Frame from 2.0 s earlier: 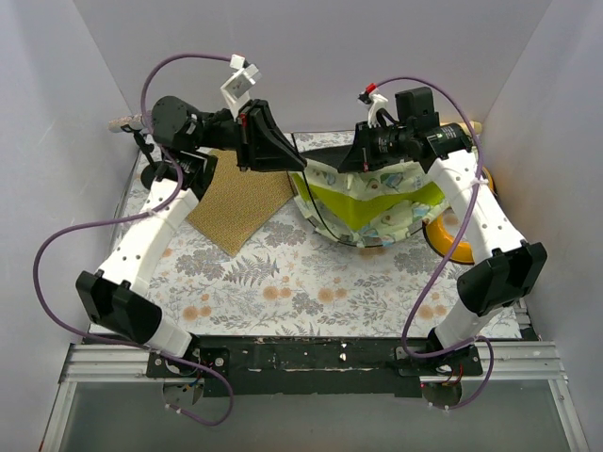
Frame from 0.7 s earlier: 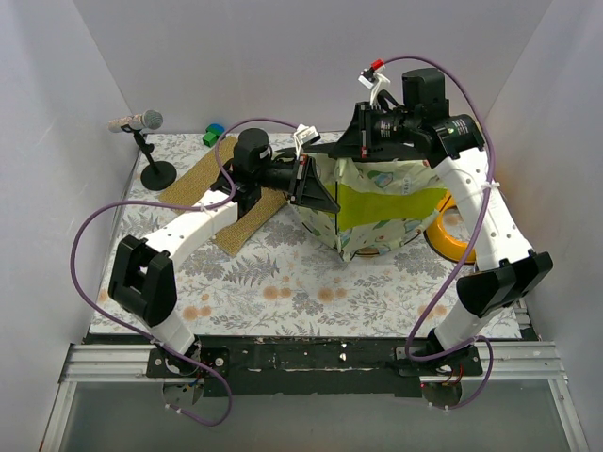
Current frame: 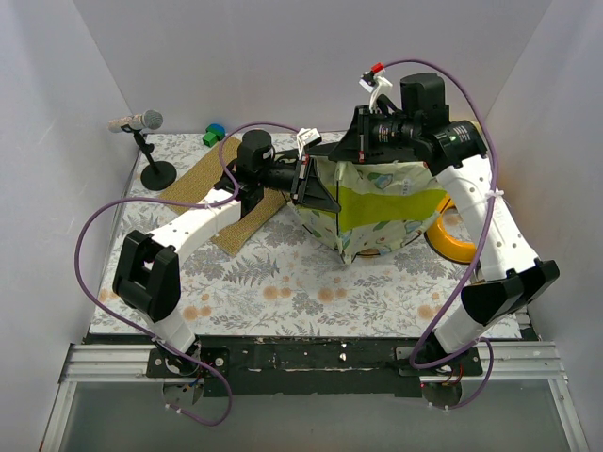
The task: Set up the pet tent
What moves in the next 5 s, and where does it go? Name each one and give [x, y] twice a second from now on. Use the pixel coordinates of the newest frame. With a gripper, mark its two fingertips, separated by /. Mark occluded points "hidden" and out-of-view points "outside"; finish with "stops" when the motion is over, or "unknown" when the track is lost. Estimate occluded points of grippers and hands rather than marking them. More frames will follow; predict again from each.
green patterned pet tent: [367, 202] [366, 202] [367, 202] [368, 202] [376, 204] [378, 191] [373, 168] [375, 160] [376, 160] [366, 151] [351, 152]
robot's left gripper: [339, 211]/[340, 211] [339, 212]/[340, 211] [339, 213]/[339, 212] [339, 213]/[339, 212] [338, 203]/[338, 203] [346, 166]/[346, 165] [329, 115]/[330, 114] [322, 116]/[323, 114] [320, 122]/[320, 120] [314, 120]/[314, 117] [275, 104]/[282, 93]
robot's right gripper: [328, 155]/[328, 155] [324, 157]/[324, 157] [328, 168]/[328, 168] [326, 178]/[326, 178] [323, 161]/[338, 147] [395, 170]/[424, 149] [417, 239]/[437, 205] [388, 263]/[402, 238] [360, 237]/[373, 213] [368, 205]/[368, 205] [379, 152]/[379, 152]

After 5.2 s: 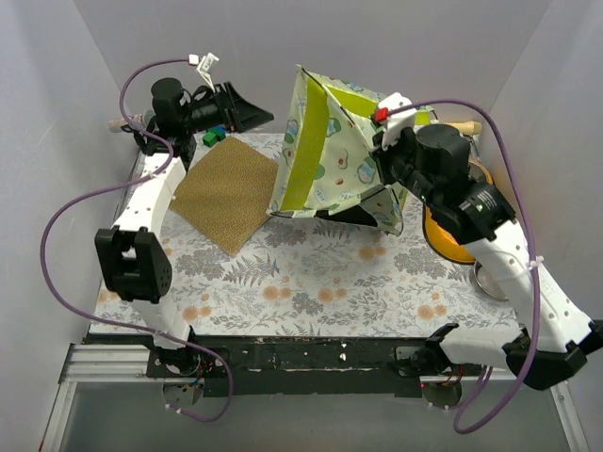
green patterned pet tent: [347, 155] [350, 177] [351, 176] [351, 176] [355, 175] stops
green and tan square cushion: [227, 193] [227, 193] [227, 193] [227, 193] [240, 165] [269, 137] [321, 142] [316, 140] [340, 219] [340, 254] [338, 241]
robot's left gripper: [263, 114]/[274, 115] [251, 145]/[272, 152] [233, 209]/[259, 225] [239, 209]/[256, 234] [248, 183]/[250, 185] [249, 119]/[253, 121] [255, 157]/[257, 159] [246, 147]/[247, 147] [304, 232]/[306, 233] [318, 253]/[320, 254] [322, 229]/[324, 231]
robot's right gripper: [372, 150]/[372, 150] [353, 125]/[379, 109] [373, 162]/[400, 143] [379, 185]/[406, 169] [385, 190]/[413, 174] [368, 194]/[395, 175] [350, 221]/[369, 206] [356, 194]/[356, 194] [362, 239]/[362, 239] [360, 256]/[360, 256] [349, 238]/[349, 238]

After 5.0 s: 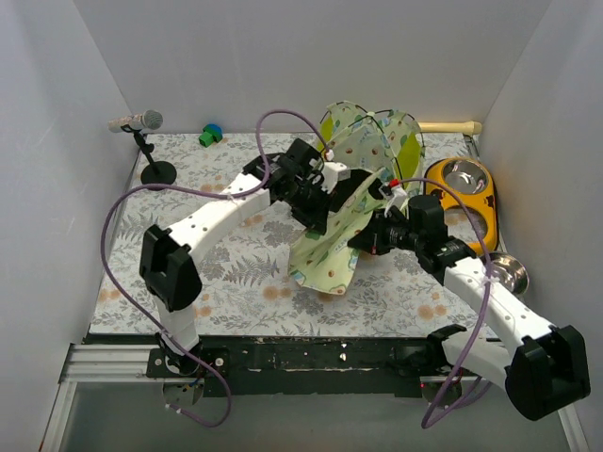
green patterned pet tent: [358, 174] [360, 171] [367, 160] [369, 154] stops
green and tan square cushion: [337, 240] [339, 234] [344, 220] [355, 209] [368, 211] [371, 214] [367, 213] [364, 212] [361, 215] [359, 201] [357, 197]
robot's left gripper: [324, 232]/[326, 234] [331, 235]/[333, 236] [333, 225]/[335, 227] [346, 210]/[348, 211] [347, 215]/[350, 216] [344, 212]/[346, 212] [343, 216]/[346, 216] [346, 220]/[348, 221] [343, 236]/[346, 237] [342, 209]/[344, 210] [345, 213]/[348, 214]
robot's right gripper: [349, 241]/[349, 241] [346, 239]/[346, 239] [358, 220]/[358, 220] [370, 203]/[374, 204] [395, 179]/[410, 184] [421, 176]/[437, 180] [392, 231]/[407, 243] [378, 215]/[378, 215] [378, 213]/[378, 213] [377, 203]/[377, 203] [366, 180]/[376, 188]

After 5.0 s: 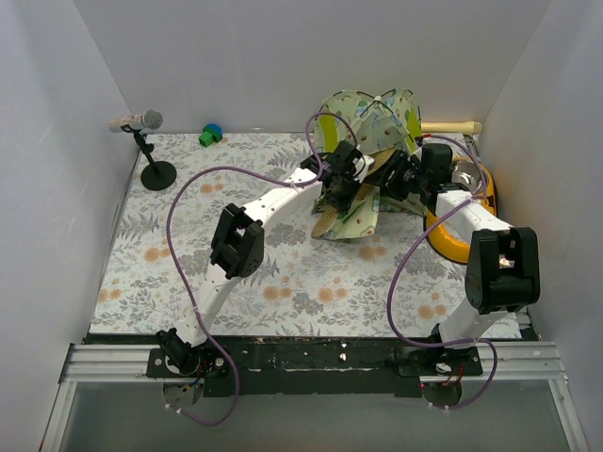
green patterned pet tent: [369, 152] [368, 153] [368, 154] [375, 172] [365, 170] [356, 168] [359, 170] [363, 172] [378, 172] [375, 161] [370, 149]
green and tan square cushion: [357, 197] [357, 198] [367, 197] [375, 218] [366, 217] [357, 216] [359, 217] [356, 219] [352, 210] [351, 199] [350, 189]
robot's left gripper: [346, 213]/[348, 214] [344, 213]/[352, 217] [338, 202]/[361, 208] [301, 165]/[325, 172] [331, 183]/[337, 186] [296, 180]/[314, 182] [315, 192]/[340, 209] [332, 241]/[334, 242] [322, 218]/[324, 218] [316, 212]/[318, 211] [322, 200]/[324, 199]
robot's right gripper: [365, 179]/[376, 187] [372, 181]/[372, 181] [371, 171]/[379, 175] [372, 191]/[393, 200] [366, 186]/[387, 194] [351, 187]/[373, 195] [355, 189]/[376, 200] [350, 194]/[372, 204] [351, 213]/[375, 213] [356, 238]/[360, 229] [371, 178]/[376, 167]

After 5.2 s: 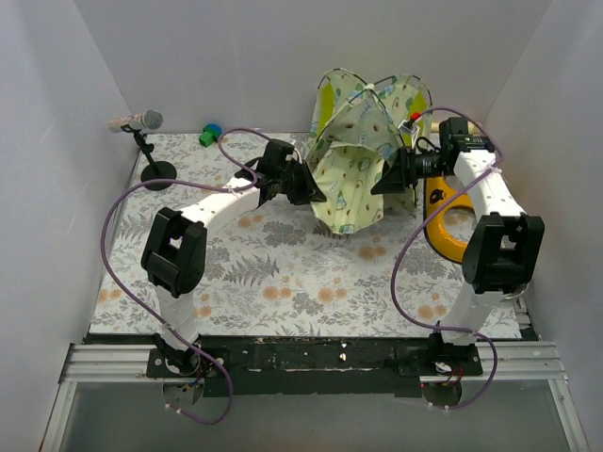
green patterned pet tent: [368, 143] [364, 169] [364, 169] [349, 167] [334, 164] [324, 161] [322, 158] [320, 153] [320, 153] [319, 148] [318, 145]
green and tan square cushion: [350, 184] [347, 204] [348, 206] [344, 204] [341, 201] [339, 200] [336, 197] [332, 190] [330, 187] [328, 179] [324, 169]
robot's left gripper: [323, 199]/[325, 198] [308, 172]/[334, 175] [327, 163]/[337, 168] [311, 164]/[313, 165] [274, 154]/[302, 162] [284, 229]/[303, 226] [306, 243]/[314, 242] [313, 207]/[318, 206] [274, 202]/[295, 197] [301, 216]/[303, 216] [310, 179]/[312, 179]
robot's right gripper: [370, 190]/[375, 186] [376, 206]/[378, 206] [381, 216]/[394, 215] [396, 195]/[418, 185] [371, 200]/[391, 197] [368, 205]/[388, 199] [378, 211]/[378, 211] [368, 196]/[368, 196] [369, 195]/[369, 195] [365, 192]/[365, 192] [358, 168]/[358, 168]

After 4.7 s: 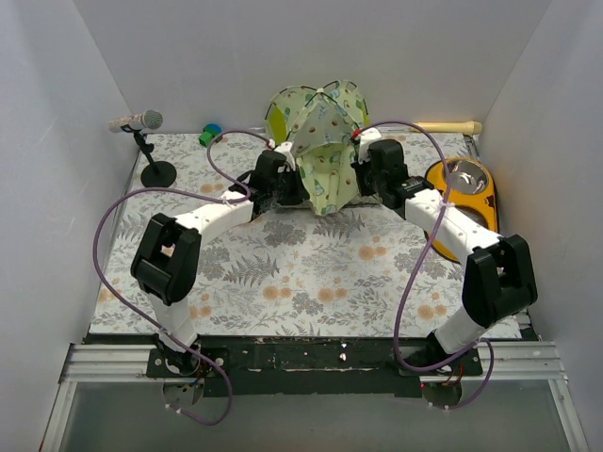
green patterned pet tent: [318, 145] [318, 146] [321, 149] [319, 147] [304, 155] [303, 157] [303, 157] [303, 154] [305, 148] [308, 148] [304, 159]
green and tan square cushion: [326, 172] [323, 166] [320, 165] [317, 166] [311, 174] [309, 176] [307, 175] [305, 171] [305, 163] [307, 166] [306, 176]
robot's left gripper: [306, 195]/[308, 195] [311, 177]/[313, 177] [306, 170]/[308, 170] [289, 170]/[315, 173] [294, 191]/[314, 200] [277, 155]/[298, 169] [240, 173]/[262, 167] [252, 193]/[266, 187] [262, 185]/[264, 185] [259, 183]/[261, 183] [245, 207]/[267, 211]
robot's right gripper: [361, 180]/[361, 180] [357, 162]/[357, 162] [351, 165]/[351, 165] [339, 177]/[358, 161] [329, 197]/[342, 184] [321, 184]/[327, 177] [294, 192]/[298, 188] [283, 186]/[285, 183] [278, 188]/[279, 187] [288, 187]/[300, 172] [330, 179]/[346, 158]

